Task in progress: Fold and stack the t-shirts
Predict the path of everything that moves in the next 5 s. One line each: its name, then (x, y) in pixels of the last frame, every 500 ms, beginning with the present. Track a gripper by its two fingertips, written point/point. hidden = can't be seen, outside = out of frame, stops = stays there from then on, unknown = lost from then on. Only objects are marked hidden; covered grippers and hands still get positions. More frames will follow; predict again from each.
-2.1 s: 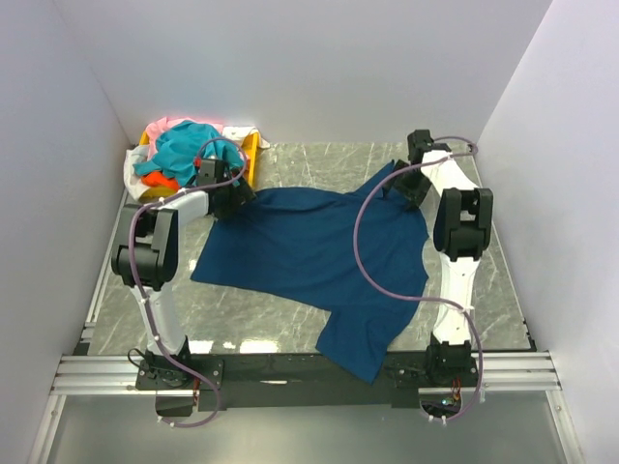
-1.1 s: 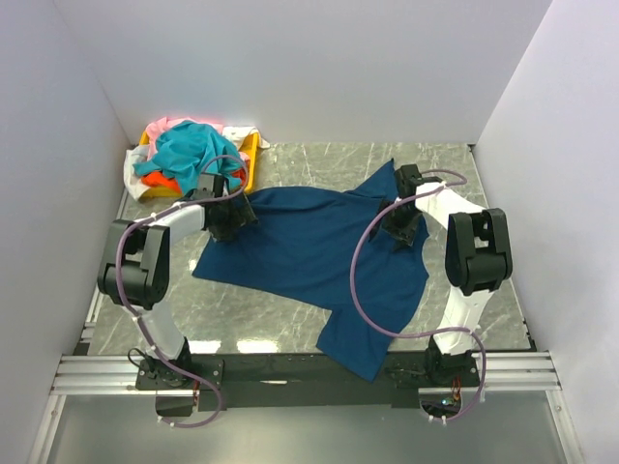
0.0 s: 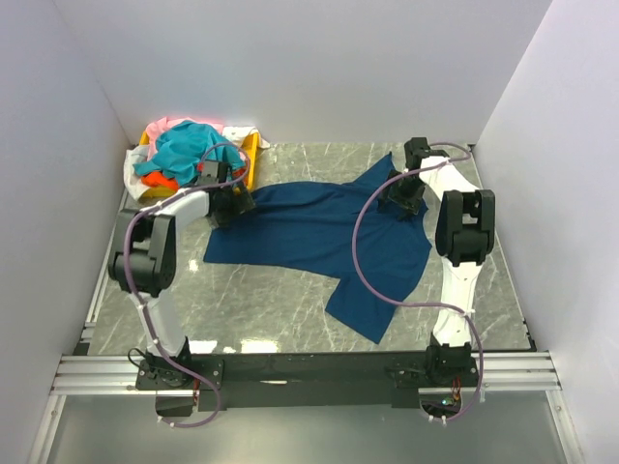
robot's left gripper: (229, 224)/(253, 211) (191, 252)/(212, 237) (196, 260)/(207, 251) (201, 257)/(208, 251) (204, 257)/(208, 254) (209, 253)/(209, 253) (211, 251)/(211, 251) (211, 251)/(211, 251) (211, 251)/(211, 251) (211, 251)/(211, 251) (210, 259)/(210, 259)
robot's right gripper: (379, 210)/(398, 219) (380, 205)/(399, 215) (379, 211)/(399, 221) (377, 212)/(397, 222) (377, 214)/(396, 224) (358, 253)/(377, 258) (368, 315)/(381, 318) (369, 331)/(379, 333) (371, 336)/(381, 339) (374, 342)/(381, 344) (380, 340)/(380, 340)

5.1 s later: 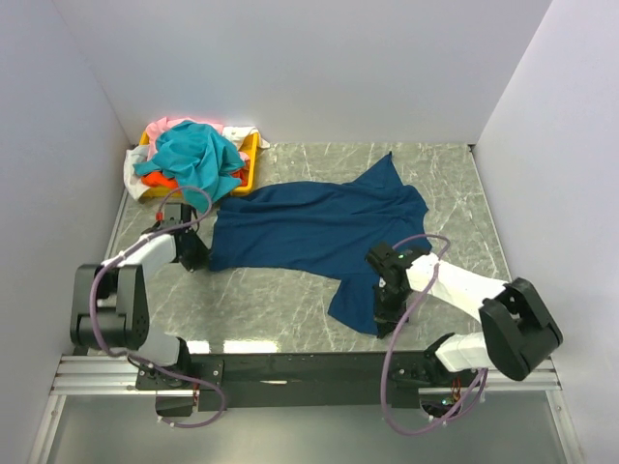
dark blue t-shirt: (331, 237) (327, 241) (323, 245) (319, 248) (321, 246) (321, 234) (321, 230) (321, 227) stops
robot's left gripper: (209, 264)/(209, 264) (201, 273)/(201, 273) (194, 282)/(194, 282) (193, 287)/(193, 287) (199, 268)/(199, 268) (201, 241)/(201, 241) (202, 230)/(202, 230) (202, 225)/(202, 225) (204, 220)/(204, 220) (196, 238)/(216, 220) (197, 264)/(215, 249)
robot's right gripper: (379, 336)/(379, 336) (391, 341)/(391, 341) (397, 348)/(397, 348) (389, 340)/(389, 340) (386, 287)/(386, 287) (389, 231)/(389, 231) (398, 212)/(398, 212) (402, 204)/(402, 204) (404, 203)/(404, 203) (390, 207)/(411, 214) (407, 251)/(427, 260)

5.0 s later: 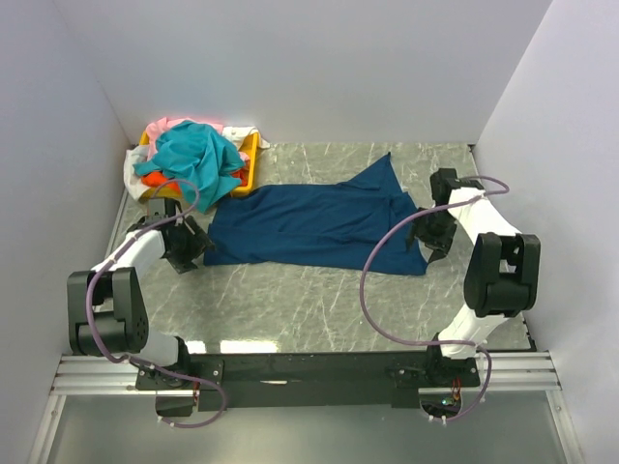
dark blue t-shirt: (321, 225) (321, 225) (321, 225) (321, 226) (320, 229) (318, 236) stops
robot's left gripper: (197, 266)/(215, 250) (200, 271)/(216, 257) (204, 267)/(218, 254) (211, 261)/(217, 256) (205, 261)/(205, 261) (198, 270)/(201, 268) (182, 267)/(202, 252) (202, 253)/(221, 238) (224, 263)/(242, 249) (225, 269)/(243, 255) (224, 270)/(243, 256)
robot's right gripper: (408, 253)/(428, 261) (411, 262)/(427, 270) (414, 269)/(425, 275) (420, 273)/(420, 273) (426, 276)/(426, 276) (430, 280)/(430, 280) (430, 271)/(449, 277) (384, 248)/(401, 254) (380, 255)/(390, 258) (384, 255)/(384, 255) (369, 234)/(369, 234)

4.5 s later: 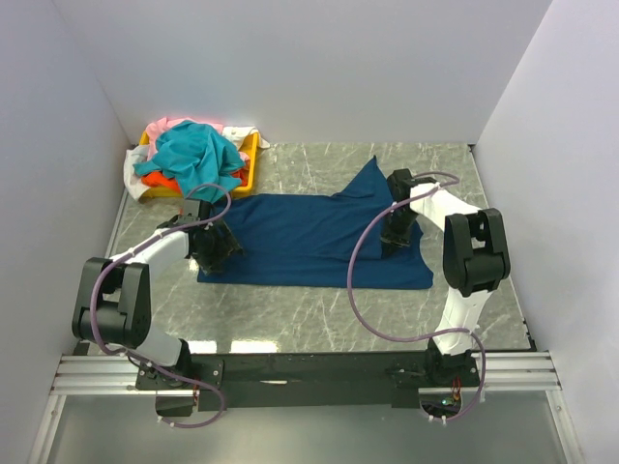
dark blue t-shirt: (318, 239) (318, 239) (318, 239) (318, 239) (318, 239) (318, 240) (320, 246) (321, 259) (320, 268) (320, 268) (320, 275)
robot's left gripper: (225, 269)/(243, 255) (224, 270)/(243, 256) (224, 270)/(243, 256) (224, 270)/(243, 256) (223, 270)/(242, 257) (232, 257)/(251, 244) (233, 256)/(253, 243) (231, 268)/(250, 252) (223, 279)/(244, 262) (230, 266)/(251, 250) (230, 271)/(250, 255)
robot's right gripper: (384, 256)/(384, 256) (370, 234)/(370, 234) (358, 228)/(358, 228) (346, 225)/(349, 226) (344, 211)/(354, 216) (377, 239)/(386, 244) (383, 263)/(392, 269) (385, 289)/(394, 295) (390, 282)/(400, 288) (371, 269)/(380, 273) (370, 286)/(379, 291)

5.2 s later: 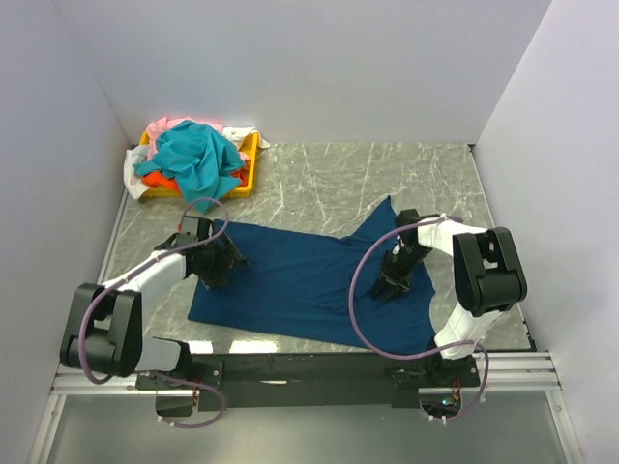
robot's left gripper: (227, 281)/(247, 264) (221, 287)/(242, 268) (214, 248)/(238, 230) (207, 243)/(232, 225) (206, 250)/(231, 231) (194, 250)/(218, 234) (203, 237)/(215, 230) (206, 231)/(215, 226) (209, 233)/(214, 230) (213, 231)/(213, 231) (215, 211)/(215, 211)
robot's right gripper: (372, 297)/(381, 302) (378, 274)/(387, 278) (379, 212)/(388, 215) (383, 200)/(391, 203) (382, 203)/(386, 204) (385, 206)/(385, 206) (385, 203)/(385, 203) (385, 208)/(385, 208) (385, 208)/(385, 208) (385, 202)/(385, 202) (387, 176)/(387, 176)

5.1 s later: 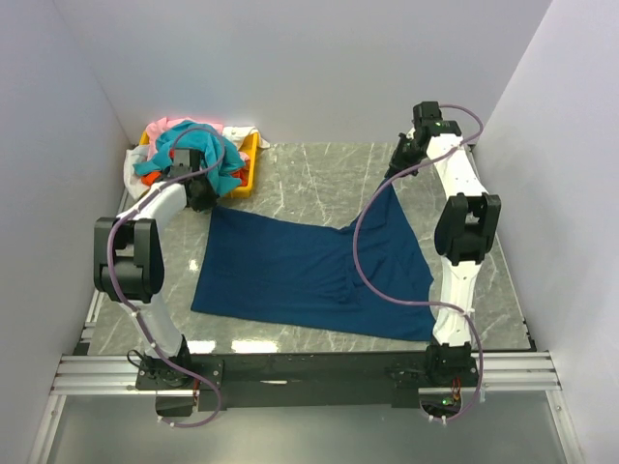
dark blue t-shirt: (320, 272) (320, 273) (318, 277) (316, 285) (313, 287) stops
robot's left gripper: (215, 204)/(215, 204) (214, 203)/(214, 203) (209, 217)/(209, 217) (204, 229)/(204, 229) (201, 237)/(201, 237) (200, 248)/(200, 248) (189, 244)/(209, 236) (207, 235)/(228, 227) (221, 235)/(241, 227) (222, 252)/(242, 244) (222, 251)/(242, 243)
robot's right gripper: (387, 177)/(387, 177) (390, 184)/(390, 184) (403, 219)/(403, 219) (408, 251)/(408, 251) (407, 281)/(407, 281) (405, 296)/(405, 296) (406, 289)/(418, 293) (357, 293)/(366, 293) (352, 314)/(360, 313) (376, 309)/(383, 308) (376, 289)/(383, 288)

